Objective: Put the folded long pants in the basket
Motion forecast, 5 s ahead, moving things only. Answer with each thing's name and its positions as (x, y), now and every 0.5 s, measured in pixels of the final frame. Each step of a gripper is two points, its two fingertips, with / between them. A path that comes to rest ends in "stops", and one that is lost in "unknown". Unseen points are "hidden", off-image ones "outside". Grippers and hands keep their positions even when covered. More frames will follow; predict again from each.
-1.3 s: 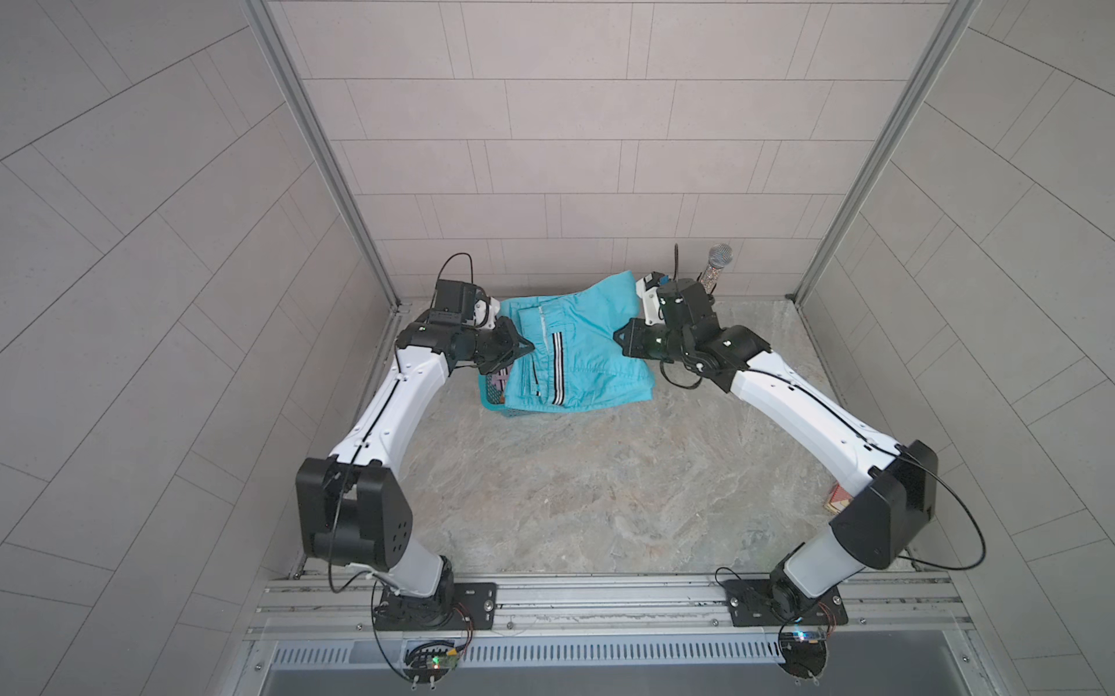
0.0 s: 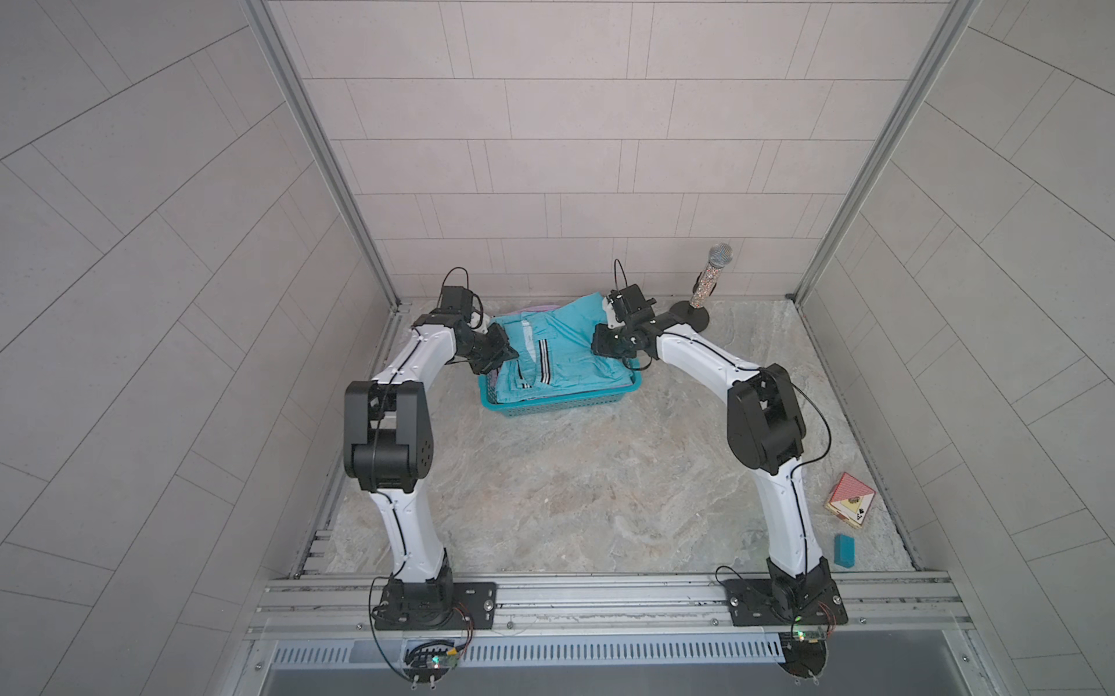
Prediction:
left gripper: (517, 353)/(514, 358) (501, 331)/(495, 339) (519, 332)/(513, 338) (536, 363)/(530, 370) (534, 345)/(529, 351) (528, 334)/(523, 341) (528, 334)/(523, 341) (465, 310)/(477, 343) (460, 344)/(471, 372) (455, 378)/(465, 402) (463, 385)/(472, 409)
right gripper: (592, 345)/(594, 351) (598, 332)/(602, 341) (598, 339)/(603, 348) (597, 366)/(602, 374) (588, 339)/(593, 351) (577, 331)/(580, 341) (585, 332)/(589, 343) (659, 324)/(657, 353) (694, 351)/(692, 377) (730, 378)/(727, 400) (727, 386)/(724, 408)

